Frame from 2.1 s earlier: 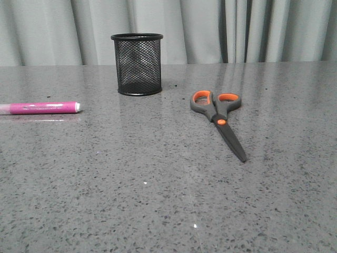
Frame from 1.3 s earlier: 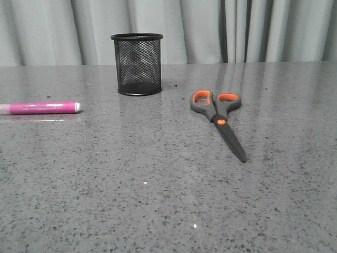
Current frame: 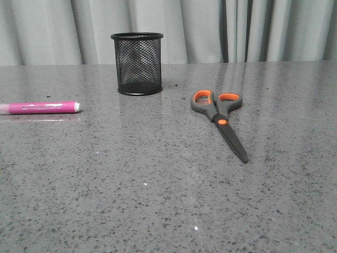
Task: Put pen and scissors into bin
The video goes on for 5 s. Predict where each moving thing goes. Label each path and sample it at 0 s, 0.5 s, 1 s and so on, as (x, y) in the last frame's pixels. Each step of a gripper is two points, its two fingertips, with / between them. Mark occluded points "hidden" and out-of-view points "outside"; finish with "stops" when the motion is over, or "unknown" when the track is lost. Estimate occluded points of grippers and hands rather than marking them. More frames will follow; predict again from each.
pink pen: (39, 108) (39, 108) (39, 108) (39, 108) (39, 108) (39, 108) (43, 93) (74, 55) (107, 29) (136, 26) (140, 49)
robot's left gripper: outside outside outside outside (58, 101)/(55, 116) (67, 125)/(63, 138) (61, 128)/(59, 131) outside (157, 6)/(160, 5) (156, 24)/(161, 23) outside

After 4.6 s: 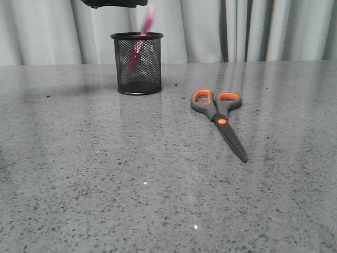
pink pen: (138, 45) (140, 51) (142, 55) (142, 55) (142, 55) (142, 55) (142, 55) (142, 55) (142, 55) (142, 55) (139, 55)
grey and orange scissors: (220, 118) (220, 118) (220, 118) (220, 118) (220, 118) (220, 118) (220, 114) (216, 41) (188, 6) (142, 1) (136, 14)
robot's left gripper: (154, 24)/(163, 22) outside outside outside outside outside stops
robot's right gripper: outside outside outside (309, 12)/outside (224, 76)/(257, 75) (199, 113)/(232, 108) (197, 117)/(221, 114) (203, 86)/(217, 84) outside outside outside

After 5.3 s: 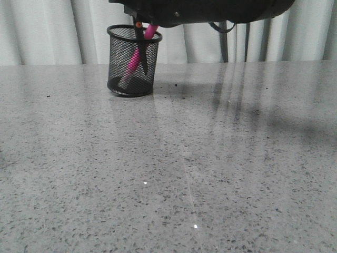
pink pen: (137, 55) (127, 57) (122, 56) stops
grey and orange scissors: (138, 23) (136, 21) (130, 38) (128, 41) stops
robot's right gripper: (129, 6)/(141, 8) (126, 1)/(139, 3) outside/(139, 0) outside outside outside outside stops

